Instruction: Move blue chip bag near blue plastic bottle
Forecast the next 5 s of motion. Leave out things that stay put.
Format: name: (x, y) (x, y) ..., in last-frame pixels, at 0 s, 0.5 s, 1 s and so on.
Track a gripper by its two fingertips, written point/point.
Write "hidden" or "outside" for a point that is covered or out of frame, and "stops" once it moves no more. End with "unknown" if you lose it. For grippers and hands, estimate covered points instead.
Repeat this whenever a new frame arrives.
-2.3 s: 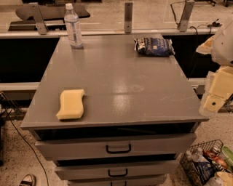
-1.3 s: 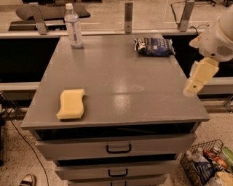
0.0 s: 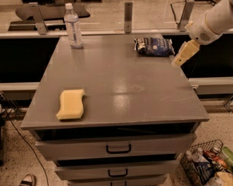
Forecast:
blue chip bag: (154, 47) (154, 47) (154, 47) (154, 47) (154, 46) (153, 46) (153, 45) (154, 38) (158, 28) (154, 27) (143, 29)
robot gripper with cream fingers: (174, 65)/(186, 28) (165, 61)/(177, 31) (156, 56)/(167, 35) (153, 53)/(161, 35) (153, 51)/(159, 38) (153, 47)/(158, 41) (154, 45)/(157, 42) (158, 37)/(160, 35) (163, 27)/(164, 24) (159, 26)/(160, 24) (148, 27)/(150, 25)

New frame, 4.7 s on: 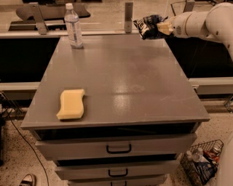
blue chip bag: (152, 27) (138, 29) (123, 32) (116, 35) (112, 38) (108, 38) (107, 39) (107, 40) (104, 40) (102, 41) (101, 43)
robot gripper with cream fingers: (157, 26)/(159, 24) (143, 28)/(145, 26) (129, 30)/(131, 28) (121, 34)/(123, 32) (115, 37)/(118, 34) (112, 37)/(114, 35) (111, 38)/(113, 36) (111, 38)/(113, 36) (108, 39)/(111, 36) (104, 40)/(107, 37) (99, 43)/(104, 37)

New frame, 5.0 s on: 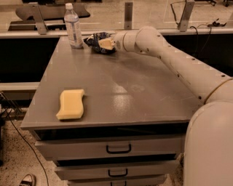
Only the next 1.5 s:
robot gripper with cream fingers: (99, 43)/(104, 37) (94, 47)/(104, 33) (103, 39)/(114, 28) (112, 31)/(123, 23)

